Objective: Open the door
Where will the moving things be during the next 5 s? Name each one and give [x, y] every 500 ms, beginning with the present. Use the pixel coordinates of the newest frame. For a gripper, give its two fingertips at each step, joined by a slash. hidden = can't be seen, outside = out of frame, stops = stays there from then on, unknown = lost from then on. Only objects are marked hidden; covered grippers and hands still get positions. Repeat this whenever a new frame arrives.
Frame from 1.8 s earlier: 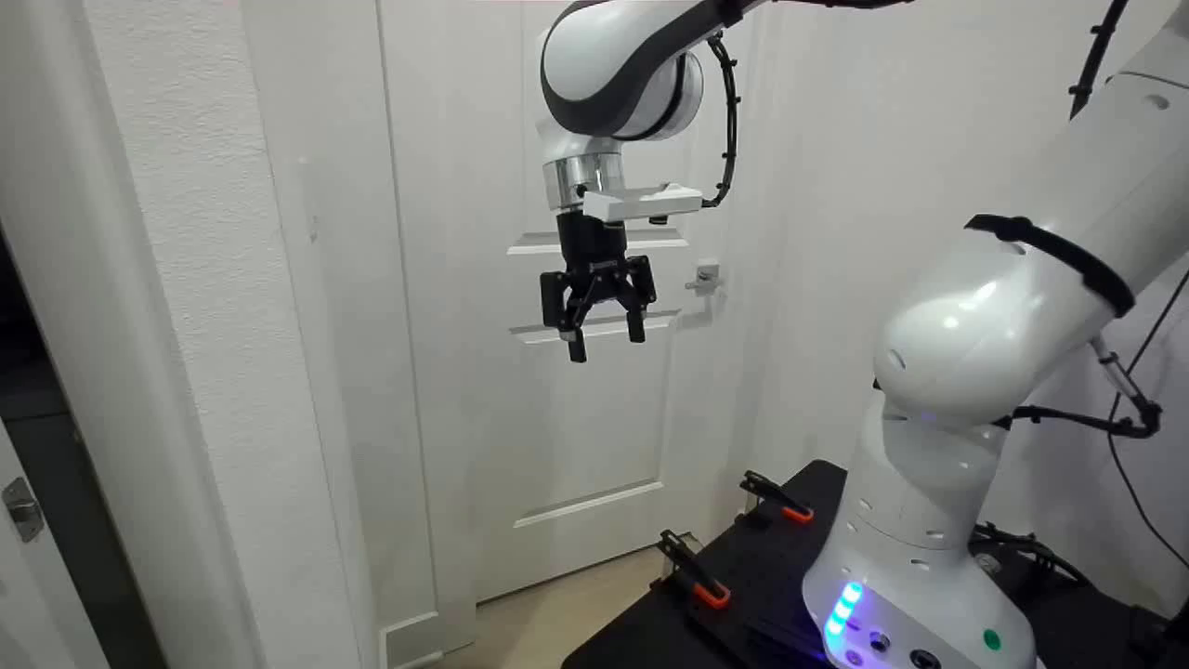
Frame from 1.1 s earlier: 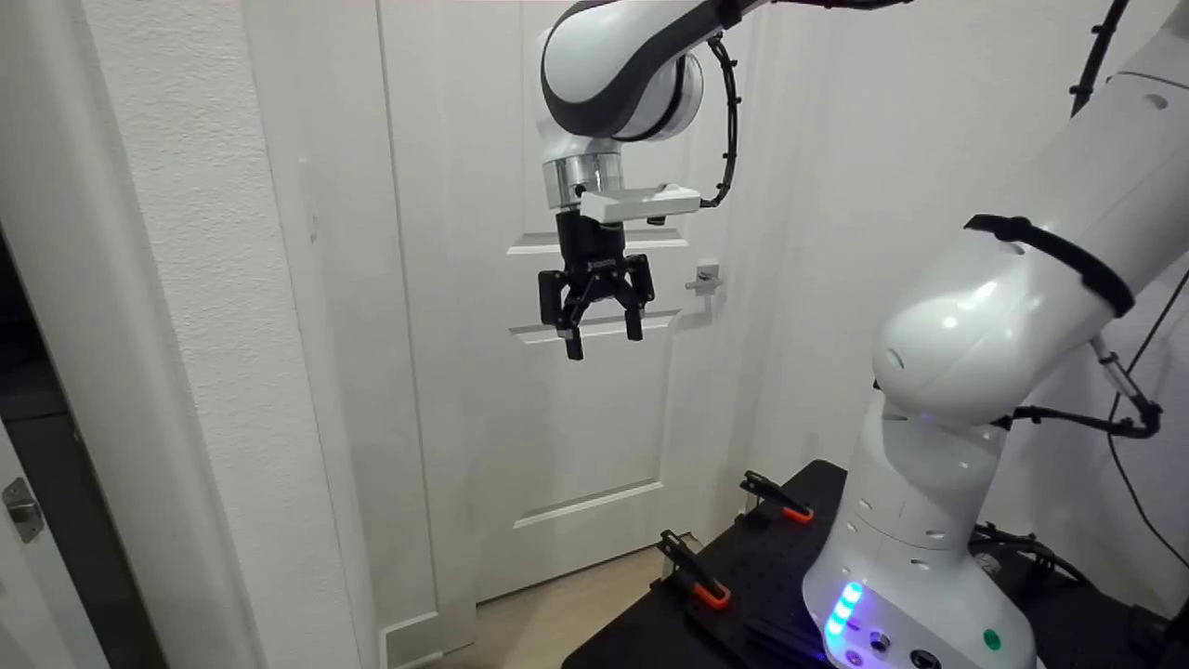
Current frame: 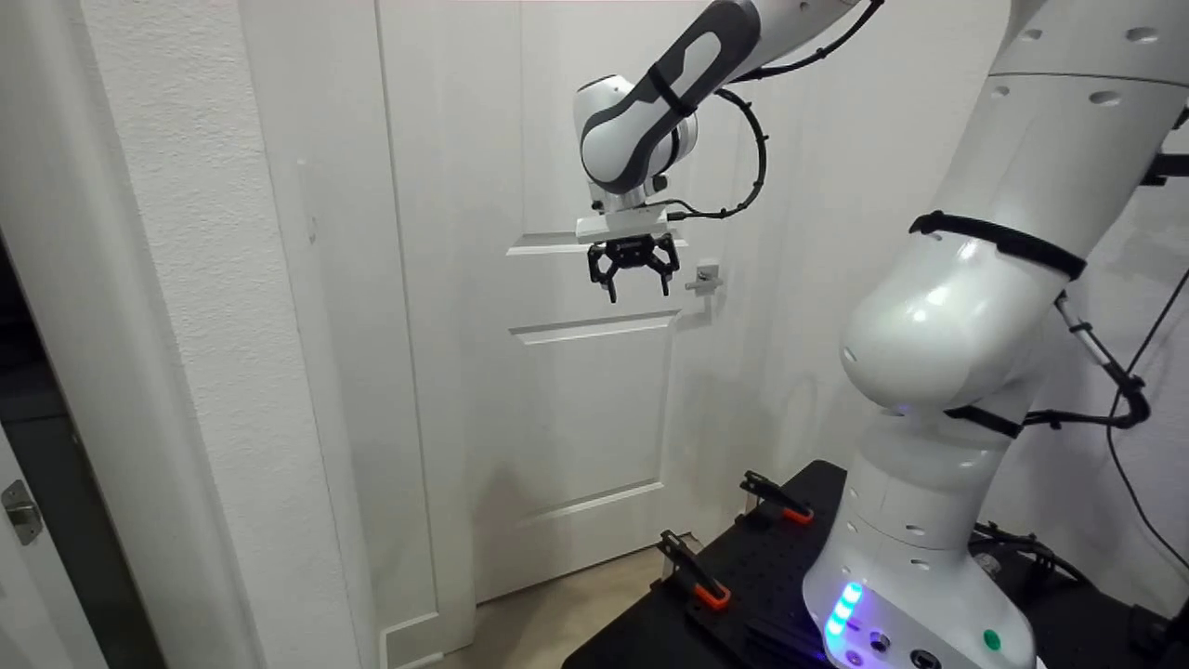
gripper: [663, 293]/[615, 300] [684, 284]/[645, 282] [721, 271]/[690, 264] [755, 265]/[728, 256] [750, 273]/[724, 262] [742, 277]/[718, 266] [763, 268]/[739, 265] [773, 259]/[749, 255] [749, 273]/[729, 262] [734, 280]/[715, 269] [729, 291]/[710, 279]

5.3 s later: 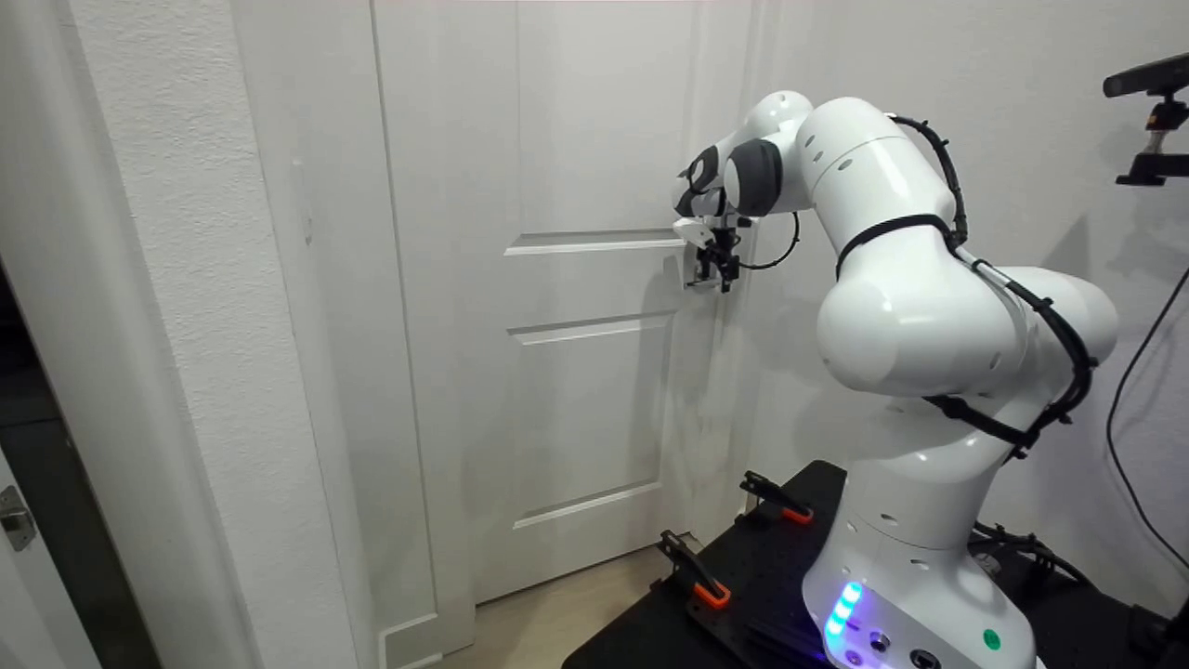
gripper: [726, 290]/[707, 277] [723, 292]/[705, 278] [714, 292]/[705, 285] [709, 294]/[707, 292] [709, 294]/[707, 292] [712, 294]/[710, 293] [714, 294]/[712, 292] [721, 298]/[718, 297] stops

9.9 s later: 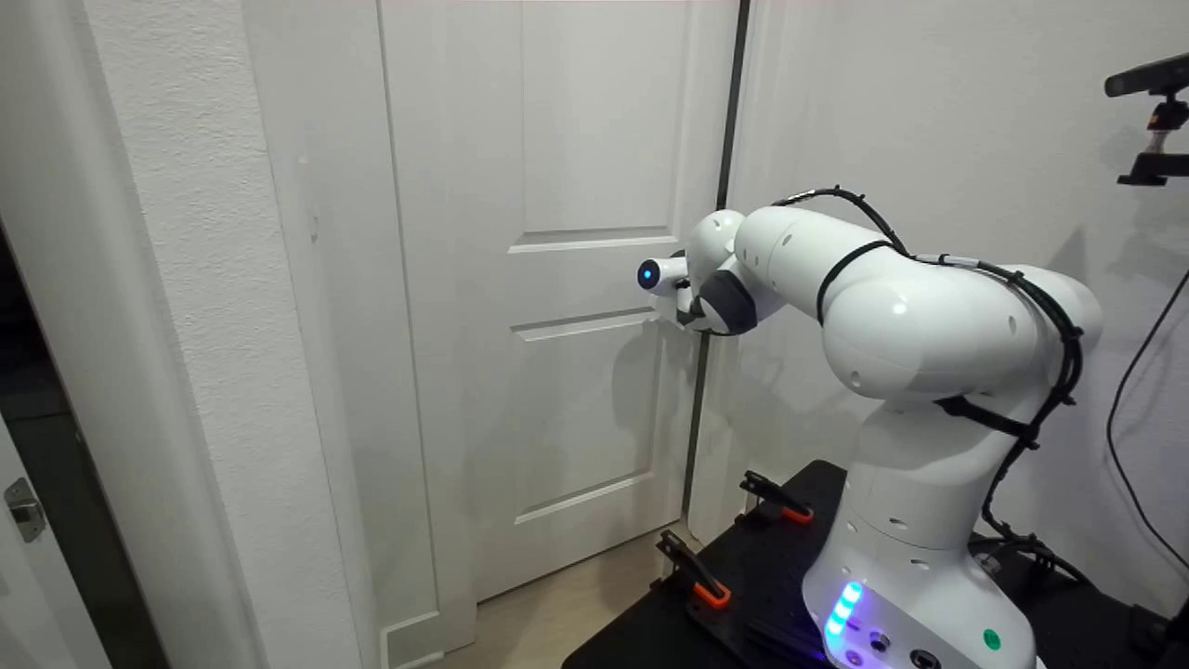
gripper: [712, 292]/[705, 287] [716, 311]/[697, 296] [714, 318]/[695, 300] [710, 315]/[693, 297] [710, 306]/[694, 288] [707, 300]/[692, 281] [699, 293]/[685, 273] [695, 280]/[682, 260] [695, 265]/[682, 244] [706, 255]/[691, 238] [716, 249]/[698, 238]

